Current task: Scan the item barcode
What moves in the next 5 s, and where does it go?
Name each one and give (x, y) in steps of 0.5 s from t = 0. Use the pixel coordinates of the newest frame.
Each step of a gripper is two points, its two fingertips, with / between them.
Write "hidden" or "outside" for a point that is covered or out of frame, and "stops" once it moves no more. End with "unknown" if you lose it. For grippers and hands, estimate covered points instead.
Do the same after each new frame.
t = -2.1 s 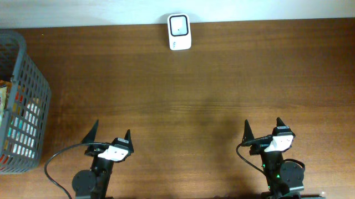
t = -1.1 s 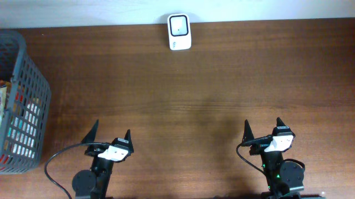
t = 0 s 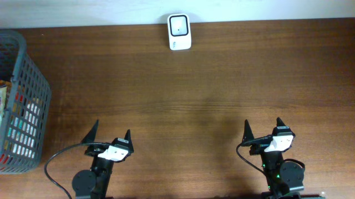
white and blue snack bag: (2, 102) (2, 102) (2, 102) (2, 102) (2, 102) (2, 102) hidden hidden hidden (182, 104) (189, 106)
left gripper: (98, 119)/(129, 129) (99, 118)/(130, 128) (96, 95)/(129, 112) (119, 66)/(130, 73) outside outside outside outside outside (194, 99)/(187, 111) (170, 61)/(163, 79)

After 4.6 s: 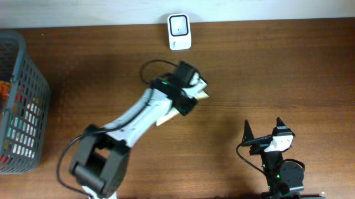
white and blue snack bag: (182, 104) (190, 107) (194, 108) stops
orange spaghetti packet: (7, 121) (7, 121) (7, 121) (7, 121) (7, 121) hidden hidden (107, 99) (143, 114) (149, 111) (148, 109)
small teal tissue pack: (17, 125) (17, 125) (17, 125) (17, 125) (17, 124) (17, 120) stops
left gripper: (194, 99)/(187, 111) (166, 55)/(159, 75) (149, 29)/(142, 53) outside outside outside outside (113, 77)/(117, 90) (145, 94)/(156, 100) outside outside

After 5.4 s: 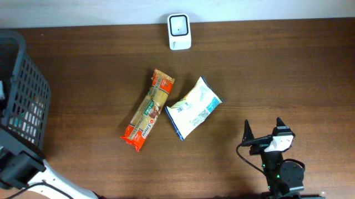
orange spaghetti packet: (148, 109) (148, 109) (148, 109) (148, 109) (148, 109) (148, 109) (148, 109) (148, 109) (154, 111) (160, 113) (162, 114)
small teal tissue pack: (18, 118) (38, 94) (83, 86) (120, 109) (120, 109) (120, 109) (120, 109) (120, 109) (131, 111) (141, 112) (142, 113)
white tube with gold cap: (29, 128) (29, 128) (29, 128) (29, 128) (29, 128) (30, 127) (29, 111) (11, 52) (79, 77) (140, 101) (124, 103)
left gripper: outside outside (83, 72)/(90, 86) (115, 99)/(134, 102) outside outside (20, 103)/(32, 110) (16, 30)/(18, 60) (81, 60)/(87, 76) (140, 89)/(149, 92) (123, 90)/(133, 94)

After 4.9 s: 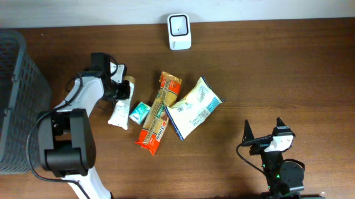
white and blue snack bag: (194, 108) (201, 109) (201, 109) (201, 109) (201, 109) (201, 109) (201, 109) (213, 99) (227, 104) (224, 109) (213, 85)
orange spaghetti packet: (160, 113) (170, 117) stops
small teal tissue pack: (140, 113) (153, 114) stops
white tube with gold cap: (122, 103) (134, 102) stops
left gripper: (120, 91)/(130, 94) (135, 86)/(143, 92) (108, 55)/(110, 75) (99, 51)/(97, 76) (97, 54)/(94, 79) stops
right gripper: (246, 119)/(278, 117) (246, 119)/(278, 117) (246, 119)/(278, 117) (246, 119)/(278, 117) (247, 119)/(280, 117) (238, 110)/(237, 92) (215, 99)/(217, 92) (224, 89)/(227, 85) (234, 93)/(238, 90) (232, 103)/(236, 99) (220, 83)/(224, 80)

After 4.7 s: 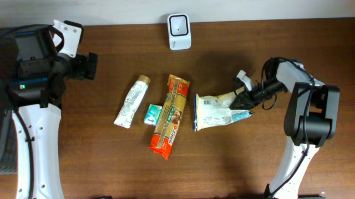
white and blue snack bag: (221, 111) (208, 68) (195, 25) (188, 9) (185, 11) (229, 41) (274, 81) (290, 102) stops
orange spaghetti packet: (170, 117) (170, 117) (170, 117) (170, 117) (170, 117) (170, 117) (170, 117) (170, 117) (170, 117) (173, 115) (178, 113)
right gripper: (230, 107)/(234, 103) (213, 67)/(217, 64) (196, 26)/(201, 25) (185, 10)/(191, 9) (182, 10)/(188, 9) (237, 42)/(241, 39) (294, 88)/(288, 77) (270, 83)/(269, 69) (190, 93)/(207, 88) (164, 108)/(181, 104) (176, 103)/(183, 94)

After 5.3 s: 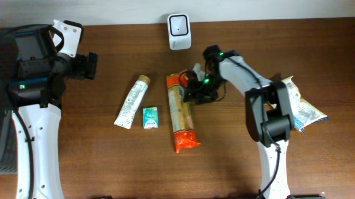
orange spaghetti packet: (181, 111) (183, 112) (183, 112) (190, 109) (195, 99) (193, 101) (188, 102) (187, 99) (186, 99) (185, 95) (186, 72)
right gripper: (184, 100)/(184, 88) (207, 98)/(195, 97) (165, 139)/(176, 135) (183, 128)/(194, 123) (215, 92)/(213, 85) (205, 114)/(209, 108) (197, 114)/(201, 108) (186, 121)/(198, 113) (188, 118)/(200, 111) (190, 111)/(200, 106) (188, 93)/(196, 89)

